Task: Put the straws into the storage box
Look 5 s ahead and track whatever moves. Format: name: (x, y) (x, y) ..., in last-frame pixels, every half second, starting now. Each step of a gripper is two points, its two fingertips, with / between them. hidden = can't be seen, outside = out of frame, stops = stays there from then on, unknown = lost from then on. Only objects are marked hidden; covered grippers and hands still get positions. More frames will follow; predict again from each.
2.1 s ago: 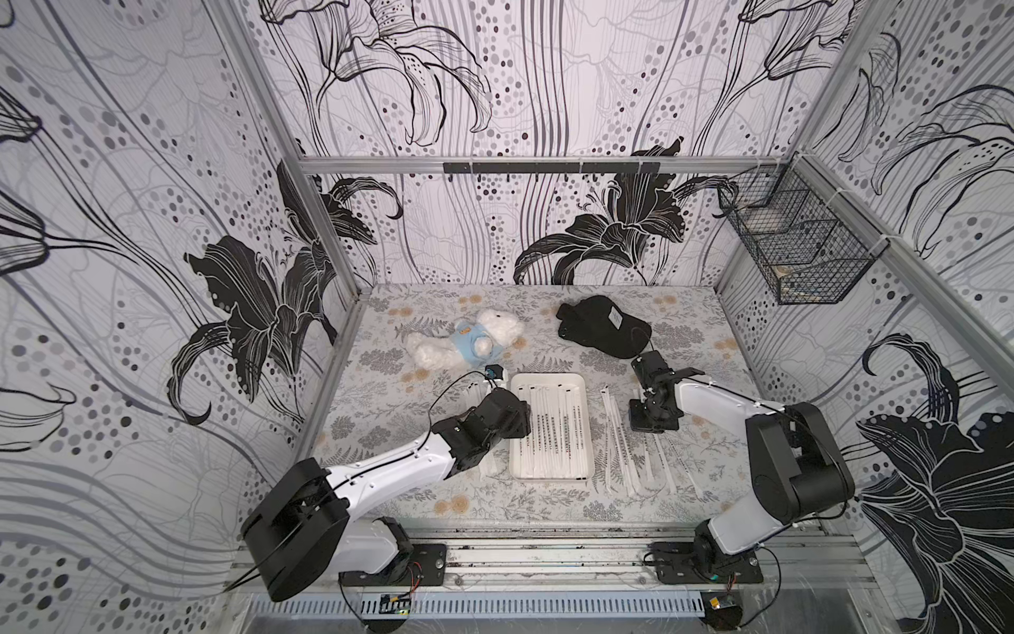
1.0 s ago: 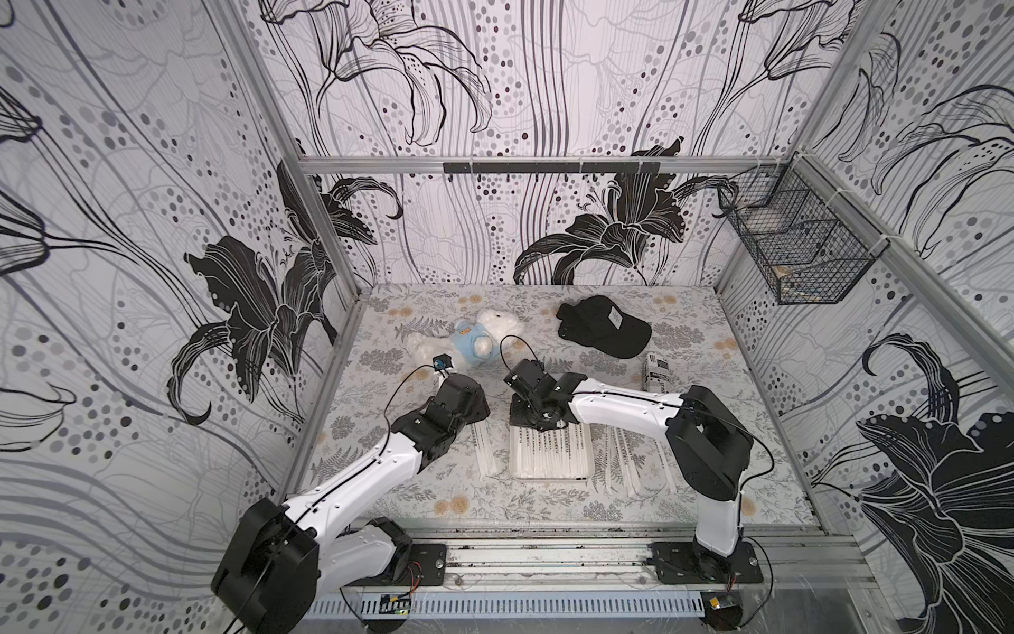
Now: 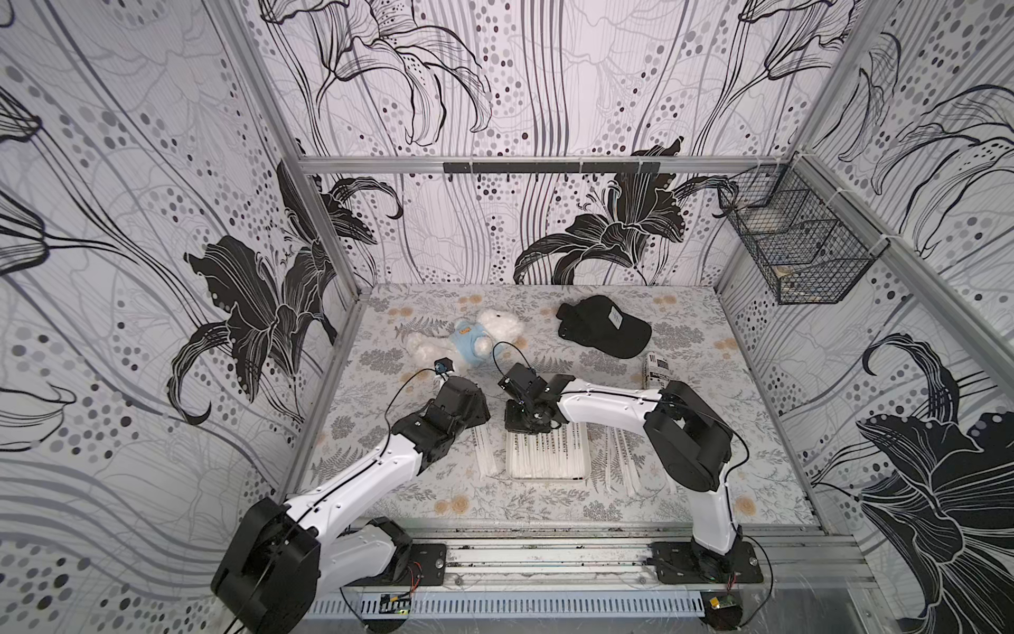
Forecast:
paper-wrapped straw: (479, 431) (479, 431) (479, 431) (479, 431) (477, 429) (473, 420) (516, 413) (525, 425) stops
robot's left gripper: (460, 405)/(484, 398) (453, 419)/(465, 413) (466, 425)/(476, 422) (465, 429)/(474, 427) (469, 427)/(473, 426) (461, 416)/(463, 416) (523, 399)/(524, 399) (522, 421)/(523, 421) (519, 425)/(521, 425) (516, 411)/(524, 410) (472, 403)/(488, 399)
robot's right gripper: (513, 425)/(518, 425) (526, 397)/(535, 398) (543, 403)/(551, 404) (543, 403)/(550, 404) (542, 403)/(549, 403) (544, 403)/(551, 403) (557, 385)/(563, 386) (560, 393)/(567, 394) stops

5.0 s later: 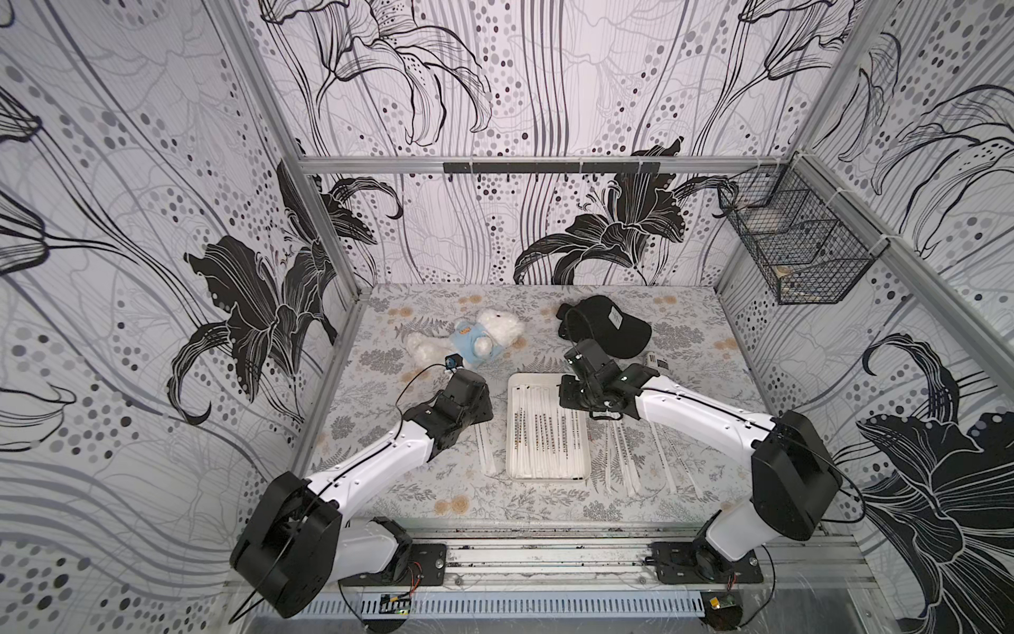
paper-wrapped straw: (482, 431) (482, 431) (478, 429) (499, 406) (530, 414) (542, 428) stops
robot's left gripper: (472, 403)/(488, 399) (468, 424)/(478, 422) (472, 425)/(475, 424) (469, 396)/(471, 395) (528, 410)/(529, 410) (532, 417)/(533, 417) (529, 420)/(535, 421) (509, 391)/(528, 391) (469, 402)/(494, 398) (475, 403)/(499, 399) (477, 403)/(501, 399)
robot's right gripper: (562, 395)/(568, 396) (562, 397)/(568, 397) (562, 397)/(568, 398) (562, 397)/(567, 398) (564, 394)/(570, 395) (565, 397)/(571, 397) (566, 396)/(571, 397) (601, 413)/(606, 414) (605, 445)/(613, 445) (602, 443)/(610, 443) (602, 438)/(608, 439)

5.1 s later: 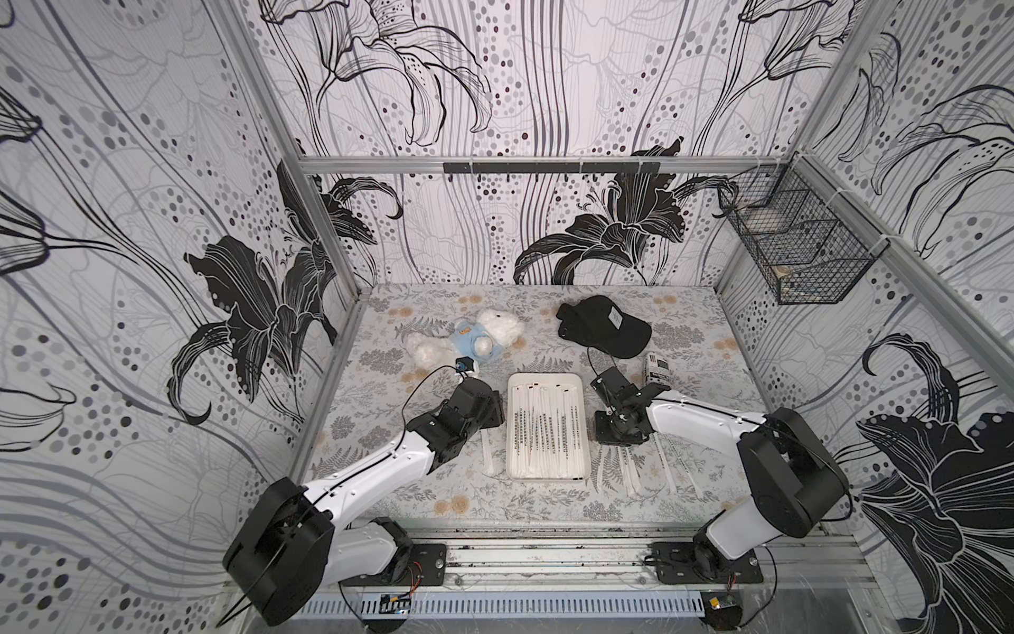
paper-wrapped straw: (604, 439) (600, 436) (594, 431) (559, 413) (559, 425) stops
robot's left gripper: (477, 403)/(501, 399) (478, 403)/(502, 399) (478, 403)/(502, 399) (478, 403)/(501, 399) (477, 404)/(501, 399) (477, 405)/(500, 400) (475, 405)/(498, 400) (469, 418)/(485, 414) (474, 422)/(483, 420) stops
robot's right gripper: (601, 438)/(608, 439) (601, 437)/(605, 437) (594, 423)/(595, 424) (559, 407)/(561, 407) (557, 418)/(558, 418) (554, 424)/(557, 425) (550, 421)/(556, 421) (552, 400)/(558, 401) stops

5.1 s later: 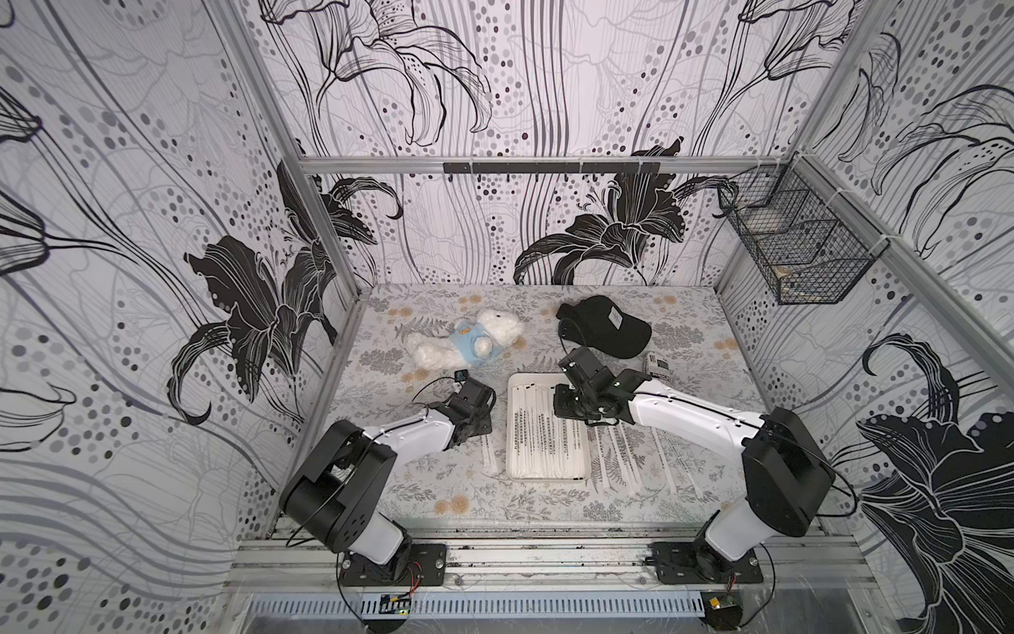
paper-wrapped straw: (485, 430) (483, 429) (479, 426) (498, 427) (518, 427) (534, 428) (532, 428) (534, 428) stops
robot's left gripper: (471, 421)/(479, 419) (475, 418)/(483, 416) (472, 418)/(473, 418) (526, 389)/(527, 389) (527, 413)/(528, 413) (519, 420)/(528, 420) (497, 388)/(516, 386) (471, 405)/(491, 402) (484, 412)/(504, 410) (500, 411)/(509, 411) (496, 411)/(498, 411)
robot's right gripper: (555, 406)/(561, 407) (555, 406)/(560, 407) (555, 406)/(560, 407) (568, 395)/(573, 396) (573, 399)/(578, 400) (574, 401)/(579, 402) (581, 414)/(591, 414) (582, 421)/(591, 421) (590, 417)/(600, 417) (595, 401)/(605, 401) (595, 399)/(605, 400)

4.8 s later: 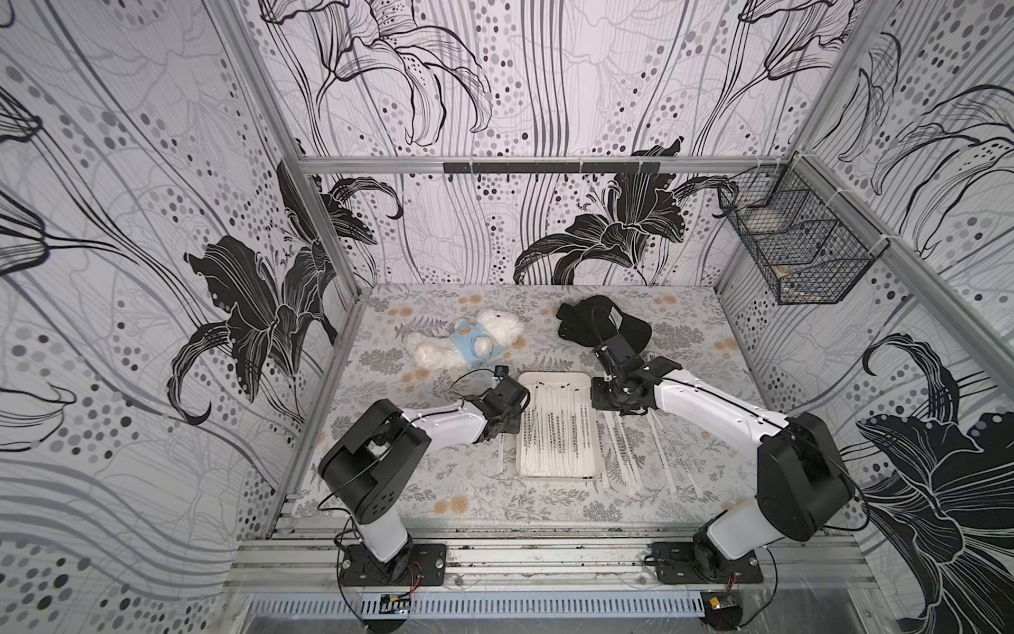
paper-wrapped straw: (504, 426) (536, 406) (548, 420) stops
paper-wrapped straw: (659, 445) (659, 445) (659, 445) (659, 445) (659, 445) (659, 445) (659, 445) (659, 445) (651, 441) (596, 422) (576, 422)
robot's left gripper: (500, 414)/(503, 415) (532, 384)/(533, 384) (543, 406)/(544, 407) (536, 412)/(538, 412) (532, 406)/(544, 407) (503, 375)/(531, 375) (517, 385)/(541, 386) (522, 388)/(545, 389) (521, 388)/(545, 389) (514, 386)/(537, 385) (512, 393)/(534, 391)
robot's right gripper: (595, 399)/(606, 400) (596, 396)/(606, 396) (598, 401)/(608, 401) (597, 400)/(607, 401) (607, 409)/(615, 410) (616, 437)/(625, 437) (646, 437)/(658, 439) (649, 440)/(661, 441) (648, 440)/(652, 441) (590, 412)/(592, 412) (570, 417)/(572, 418)

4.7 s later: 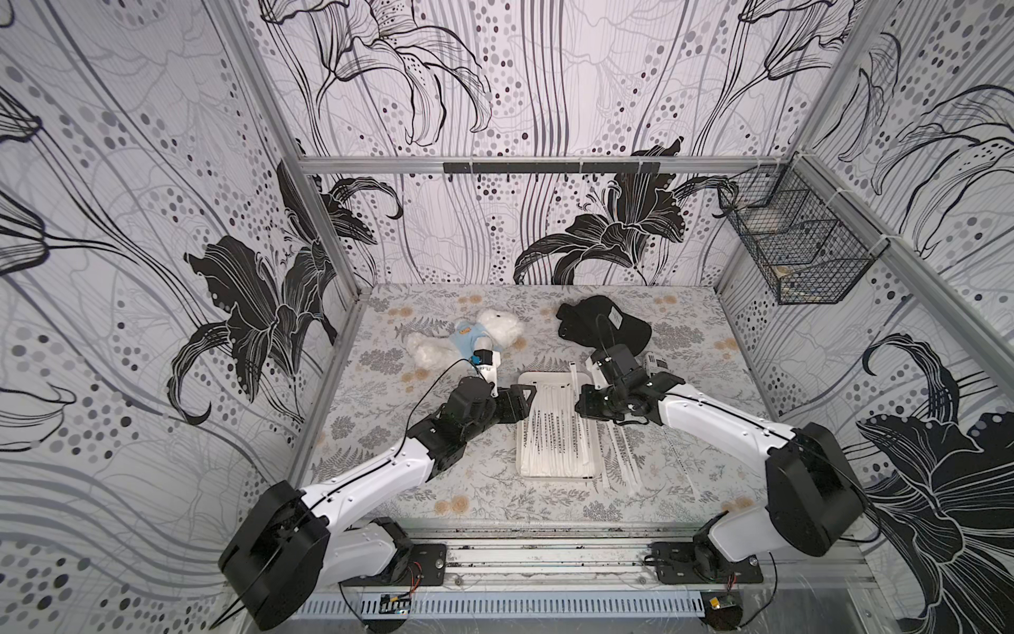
paper-wrapped straw: (626, 442) (626, 442) (626, 442) (626, 442) (626, 441) (611, 428) (586, 411) (574, 424) stops
robot's left gripper: (513, 391)/(535, 389) (512, 394)/(534, 392) (510, 395)/(533, 393) (525, 403)/(552, 406) (531, 406)/(558, 410) (531, 406)/(558, 409) (513, 389)/(540, 389) (510, 397)/(537, 396) (510, 398)/(537, 397) (506, 398)/(534, 398) (521, 405)/(548, 406)
robot's right gripper: (576, 408)/(578, 409) (569, 419)/(572, 420) (581, 414)/(587, 415) (624, 434)/(632, 435) (623, 436)/(629, 436) (630, 434)/(631, 434) (584, 406)/(585, 406) (571, 420)/(573, 420) (570, 424)/(577, 425) (617, 418)/(625, 420) (620, 439)/(628, 440)

